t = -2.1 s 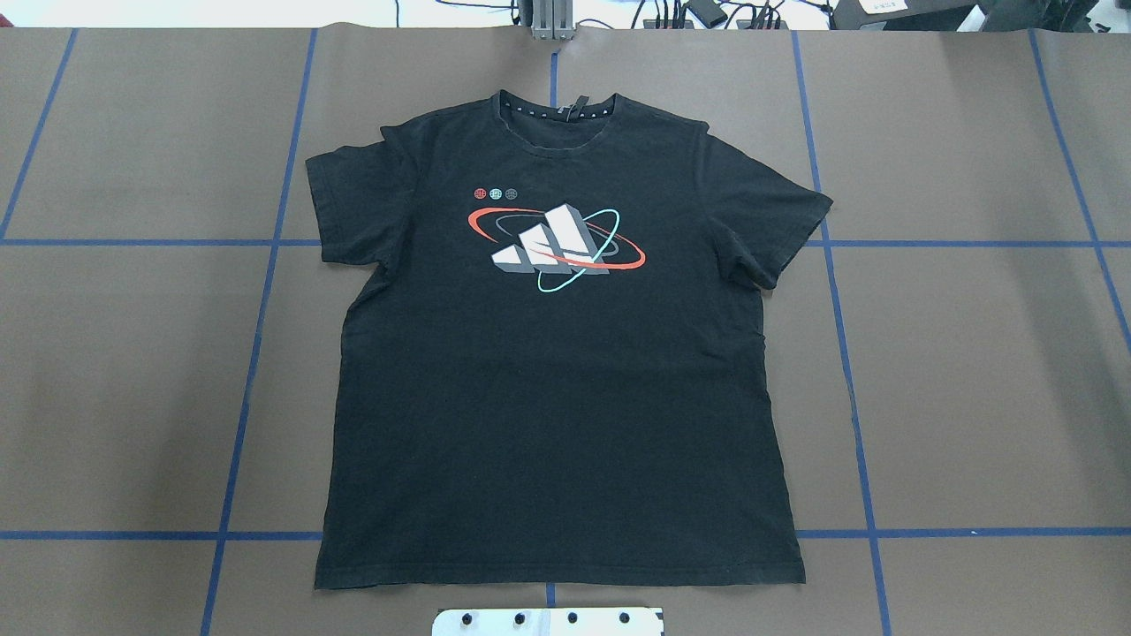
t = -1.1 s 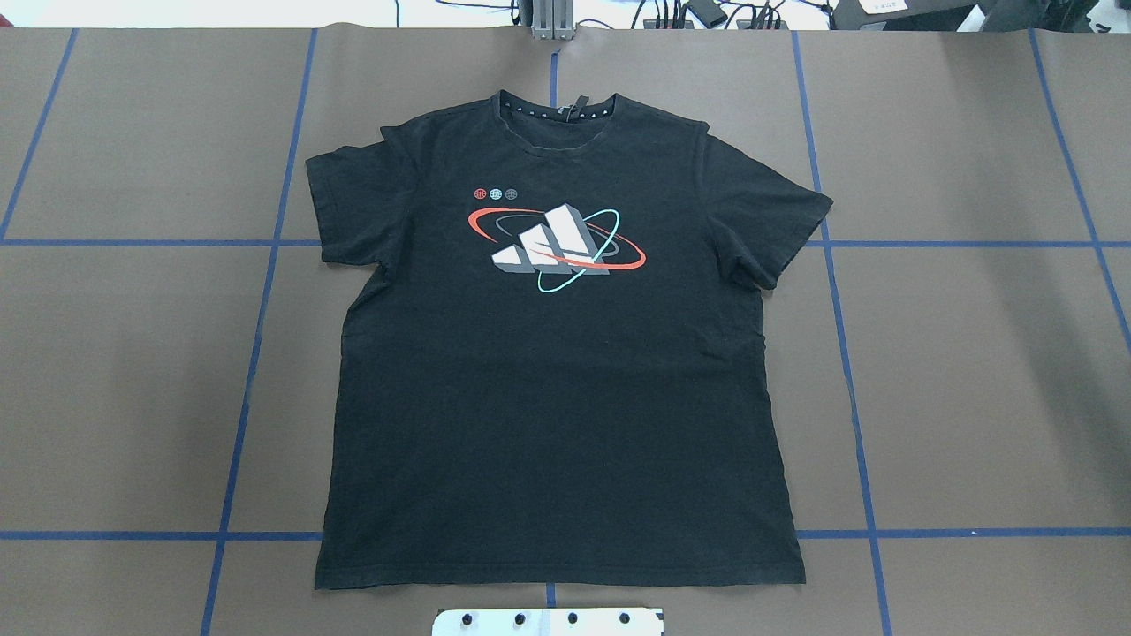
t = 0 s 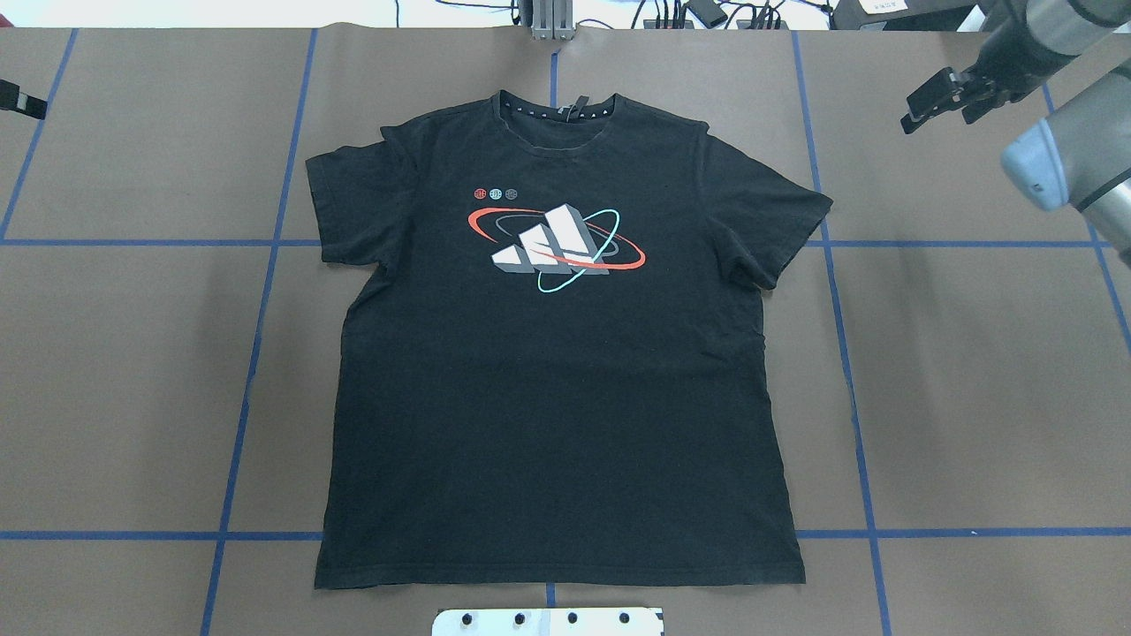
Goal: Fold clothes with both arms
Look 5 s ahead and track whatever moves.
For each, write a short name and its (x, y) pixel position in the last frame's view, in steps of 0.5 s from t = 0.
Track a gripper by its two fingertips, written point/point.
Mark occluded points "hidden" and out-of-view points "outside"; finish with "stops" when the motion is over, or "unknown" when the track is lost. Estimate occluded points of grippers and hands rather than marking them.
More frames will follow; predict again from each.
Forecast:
robot's right gripper: (907, 128)/(964, 118) (833, 152)/(884, 139) (801, 176)/(848, 159) (806, 190)/(848, 174) (804, 197)/(840, 184) (804, 201)/(837, 189) (806, 205)/(837, 194) (810, 206)/(836, 197) (813, 208)/(839, 200) (815, 207)/(835, 201) (824, 204)/(826, 203)

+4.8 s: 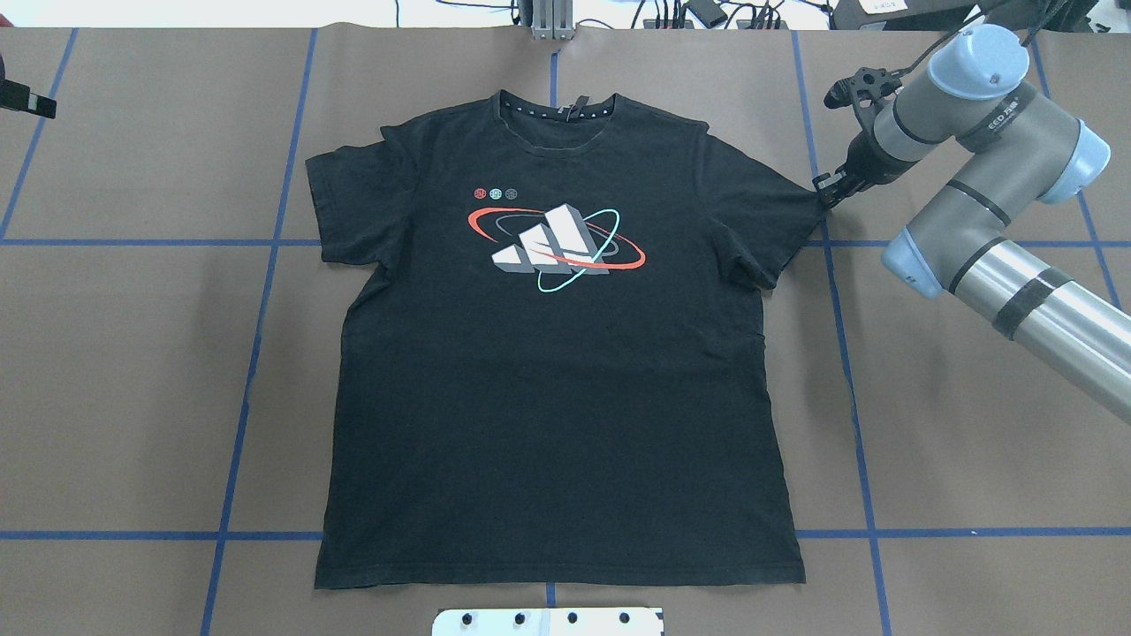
robot's left gripper: outside/(52, 110) outside/(53, 110) outside/(53, 110) outside/(51, 112) outside/(51, 113) outside/(52, 112) outside/(52, 112) (24, 104)/(77, 111) (181, 119)/(233, 119) (272, 126)/(322, 124) (289, 141)/(337, 140)
robot's right gripper: (821, 206)/(828, 203) (823, 196)/(824, 195) (798, 165)/(799, 165) (712, 157)/(713, 157) (641, 149)/(642, 149) (613, 144)/(614, 144) (599, 142)/(633, 131) (622, 94)/(678, 84) (674, 62)/(730, 59) (702, 66)/(760, 65) (704, 70)/(762, 68)

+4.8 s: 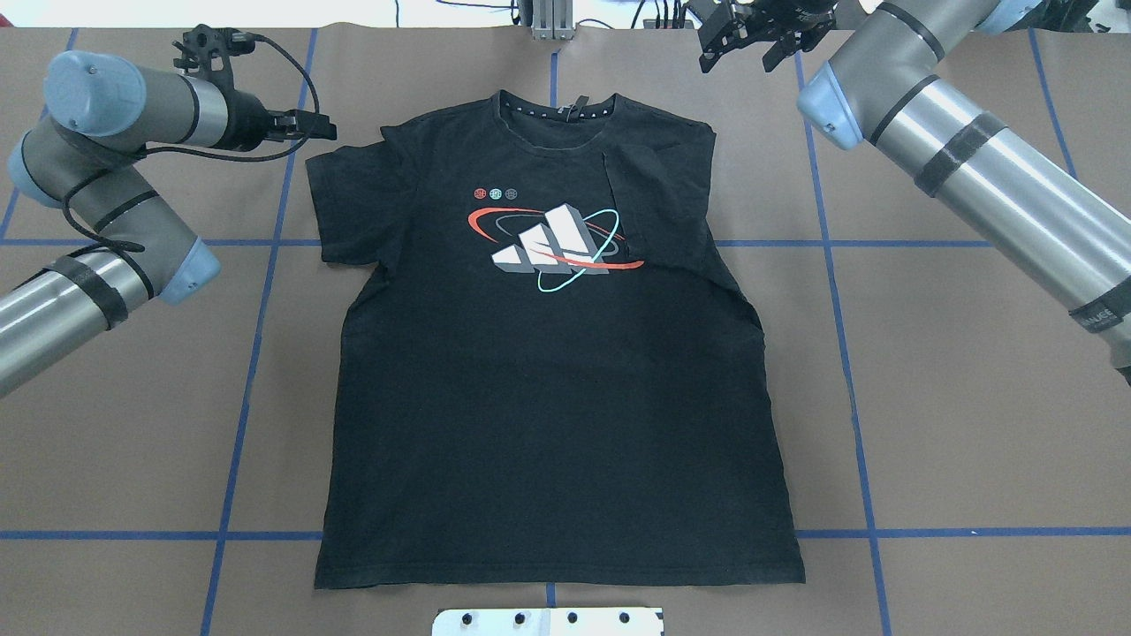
robot's left gripper: (285, 135)/(334, 134) (294, 147)/(336, 146) (301, 152)/(337, 152) (305, 156)/(340, 156) (304, 157)/(337, 158) (305, 158)/(335, 158) (309, 158)/(333, 158) (316, 158)/(329, 158) (322, 157)/(323, 157) (331, 142)/(331, 142) (346, 135)/(346, 135)

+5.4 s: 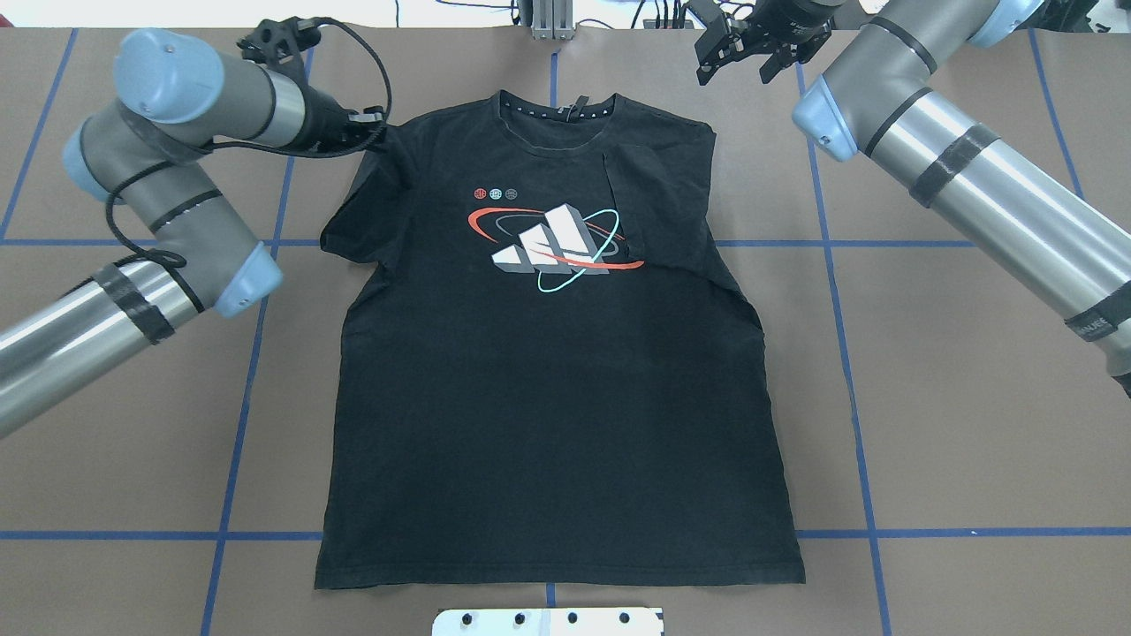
robot's left gripper: (385, 146)/(386, 146) (450, 170)/(450, 170) (478, 172)/(478, 172) (494, 152)/(494, 152) (502, 146)/(502, 146) (505, 144)/(505, 144) (494, 147)/(521, 135) (481, 147)/(533, 123) (388, 184)/(439, 160) (280, 241)/(335, 218) (226, 278)/(281, 256)
robot's right gripper: (702, 81)/(760, 79) (705, 83)/(763, 81) (707, 84)/(764, 82) (709, 86)/(767, 84) (713, 89)/(770, 87) (715, 92)/(772, 90) (715, 92)/(771, 90) (718, 99)/(775, 97) (743, 132)/(802, 135) (743, 192)/(806, 201) (770, 301)/(836, 309)

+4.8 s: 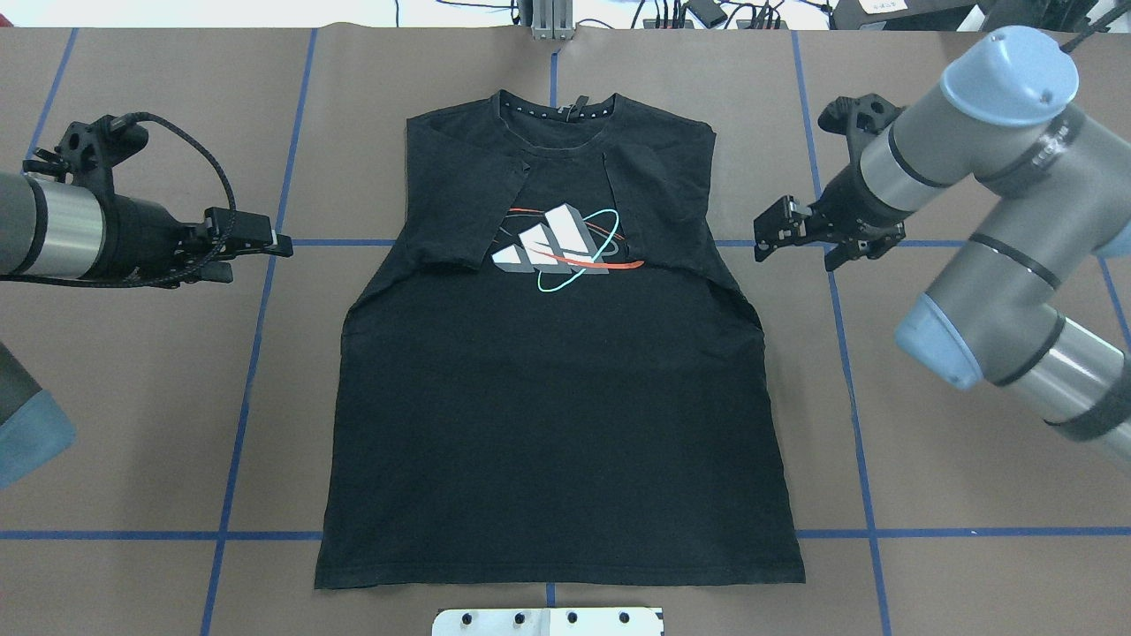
robot's left gripper: (236, 270)/(291, 248) (229, 285)/(285, 264) (248, 295)/(305, 277) (250, 289)/(307, 273) (248, 286)/(305, 271) stops
robot's right gripper: (758, 255)/(822, 264) (764, 386)/(831, 391) (767, 512)/(837, 511) (759, 566)/(825, 563) (765, 576)/(826, 573) (772, 573)/(828, 572) (777, 571)/(826, 570) (779, 568)/(821, 568) (782, 568)/(817, 568) (783, 569)/(814, 569) (796, 574)/(802, 574)

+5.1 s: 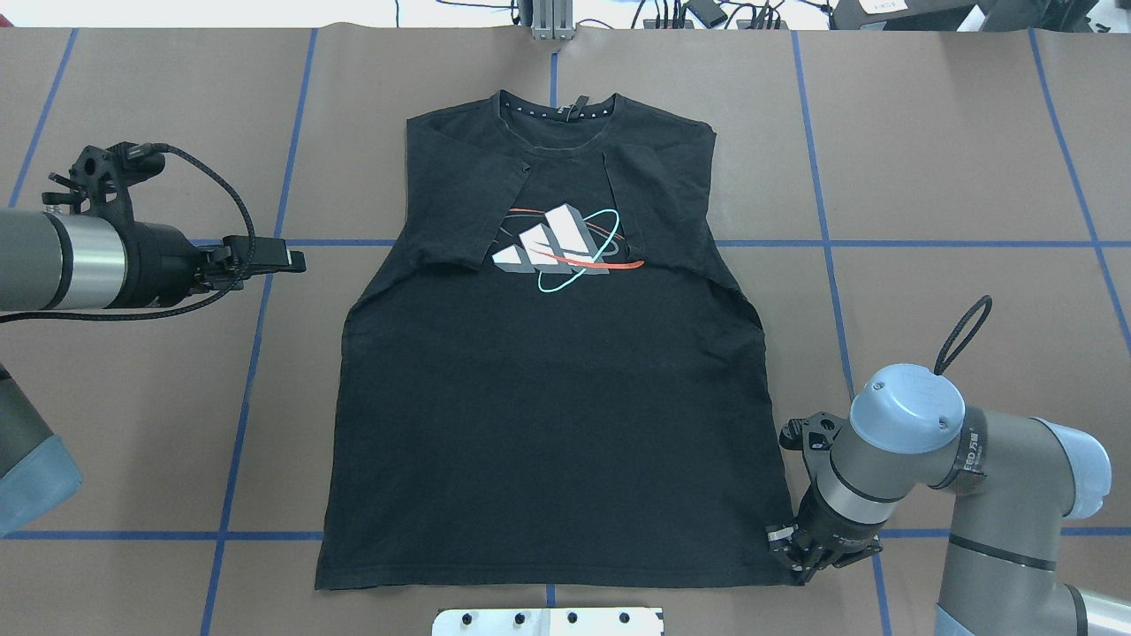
robot's left gripper: (244, 278)/(301, 263) (244, 277)/(301, 262) (257, 304)/(314, 287) (305, 437)/(363, 421) (307, 543)/(370, 527) (302, 570)/(364, 556) (302, 577)/(358, 565) (305, 583)/(359, 571) (308, 588)/(360, 577) stops
robot's right gripper: (798, 575)/(800, 575) (797, 569)/(798, 569) (786, 556)/(787, 556) (772, 530)/(773, 530) (768, 517)/(769, 518) stops

